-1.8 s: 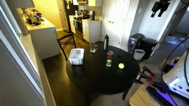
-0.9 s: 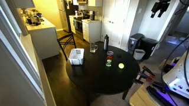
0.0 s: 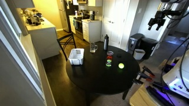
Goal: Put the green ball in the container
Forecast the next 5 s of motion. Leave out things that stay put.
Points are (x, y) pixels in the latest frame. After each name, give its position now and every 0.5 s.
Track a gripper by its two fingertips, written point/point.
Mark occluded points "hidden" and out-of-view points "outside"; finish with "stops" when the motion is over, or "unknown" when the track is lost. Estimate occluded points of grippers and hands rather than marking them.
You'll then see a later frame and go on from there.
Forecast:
gripper: (157, 30)/(149, 30) (152, 37)/(144, 37) (146, 41)/(139, 42) (144, 43)/(137, 44) (144, 43)/(138, 43) (144, 43)/(138, 43) (139, 48)/(132, 48) (131, 53)/(125, 53) (127, 58)/(121, 57) (124, 60)/(118, 59) (122, 63)/(117, 63)

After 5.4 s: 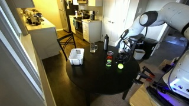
green tennis ball: (120, 66) (120, 66) (120, 66) (119, 64) (118, 59) (115, 55) (112, 51) (110, 47) (108, 47) (109, 50) (109, 51)
gripper: (122, 65)/(117, 65) (123, 66)/(117, 65) (122, 66)/(118, 66) (121, 65)/(118, 65) (120, 58)/(117, 58) (118, 55)/(115, 54) (114, 51)/(110, 50) (112, 47)/(108, 46) (110, 47)/(107, 46) (110, 50)/(107, 50) (111, 51)/(108, 51)

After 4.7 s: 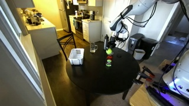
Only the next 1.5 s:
green tennis ball: (109, 51) (110, 51) (110, 53) (110, 55)

